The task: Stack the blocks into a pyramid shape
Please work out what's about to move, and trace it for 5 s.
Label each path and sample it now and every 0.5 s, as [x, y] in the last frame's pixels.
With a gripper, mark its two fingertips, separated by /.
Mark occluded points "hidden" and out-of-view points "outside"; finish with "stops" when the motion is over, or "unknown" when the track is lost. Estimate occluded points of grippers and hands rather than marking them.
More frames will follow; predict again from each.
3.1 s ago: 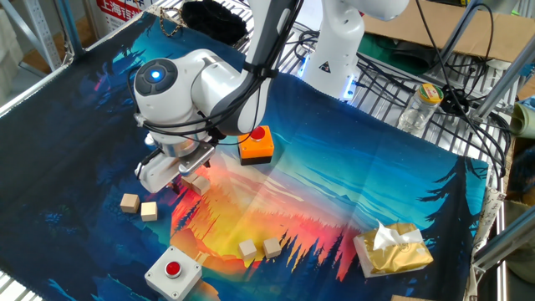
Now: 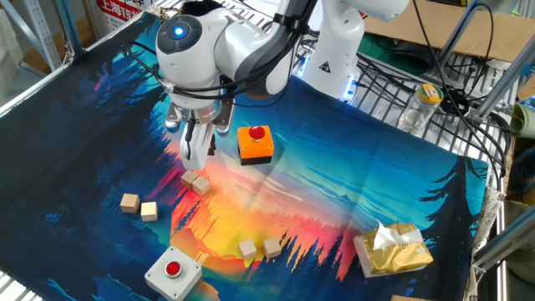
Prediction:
gripper: [217, 138]/[207, 168] [212, 152]/[212, 152] [213, 154]/[213, 154] [232, 166]/[232, 166] [250, 180]/[250, 180] [267, 197]/[267, 197] [272, 212]/[272, 212] [275, 221]/[275, 221] stops

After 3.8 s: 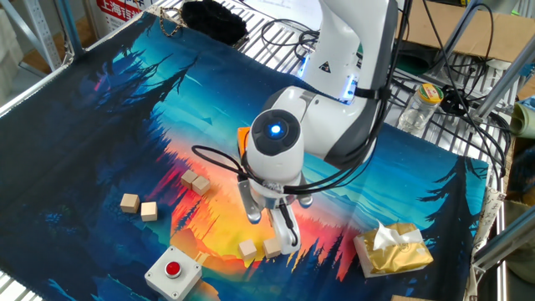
gripper: [274, 223]/[274, 223] [274, 223]/[274, 223] [275, 223]/[275, 223] [275, 225]/[275, 225] [274, 233]/[274, 233] [274, 233]/[274, 233] [274, 233]/[274, 233] [268, 218]/[280, 252] [280, 231]/[291, 266] [281, 233]/[292, 268] [274, 227]/[286, 263]

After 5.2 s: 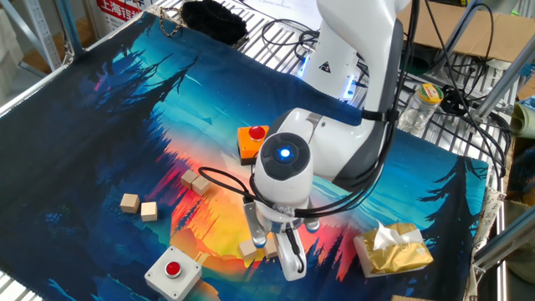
wooden cube: [272, 247] [272, 247] [272, 247] [272, 247] [272, 247] [272, 247] [272, 247] [272, 247] [273, 247] [271, 239] [264, 227]
gripper: [273, 228]/[285, 264] [271, 230]/[283, 265] [270, 230]/[282, 266] [270, 230]/[281, 265] [268, 230]/[281, 265] [268, 231]/[280, 266] [268, 231]/[280, 266] [268, 231]/[280, 266] [270, 237]/[277, 259] [272, 233]/[275, 244] [266, 221]/[267, 232]

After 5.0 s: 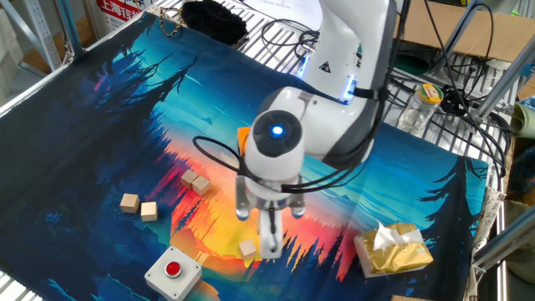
wooden cube: [264, 227] [250, 216] [235, 205] [231, 202] [230, 200] [228, 198] [224, 193] [222, 191] [217, 189] [211, 188] [210, 188]
gripper: [267, 221]/[267, 232] [253, 216]/[252, 227] [238, 204]/[235, 214] [235, 195]/[231, 205] [234, 194]/[229, 204] [235, 195]/[229, 204] [233, 192]/[226, 201] [227, 188]/[221, 196] [224, 188]/[218, 196] [217, 186]/[210, 194] [213, 185]/[207, 193]

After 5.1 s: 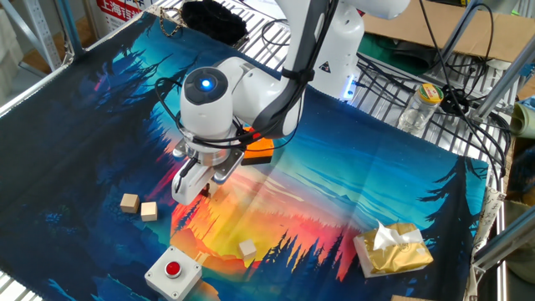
gripper: [213, 185]/[207, 193] [214, 185]/[208, 193] [213, 185]/[208, 193] [214, 185]/[208, 193] [214, 185]/[208, 193] [214, 185]/[208, 193] [220, 176]/[201, 203] [230, 171]/[212, 198] [240, 167]/[227, 197] [252, 175]/[247, 207] [251, 188]/[251, 221]

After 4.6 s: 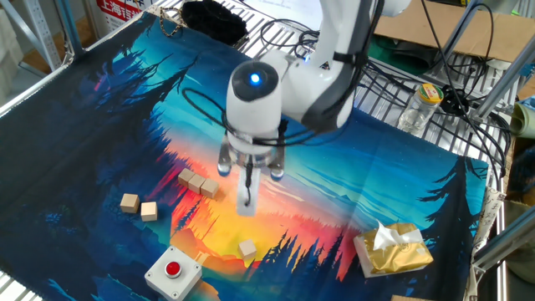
gripper: [252, 178]/[248, 211] [251, 191]/[251, 224] [248, 202]/[251, 237] [245, 204]/[250, 239] [244, 204]/[251, 239] [244, 204]/[253, 239] [244, 210]/[252, 245] [246, 220]/[254, 255] [246, 227]/[256, 262] [244, 232]/[256, 266] [243, 232]/[256, 266]

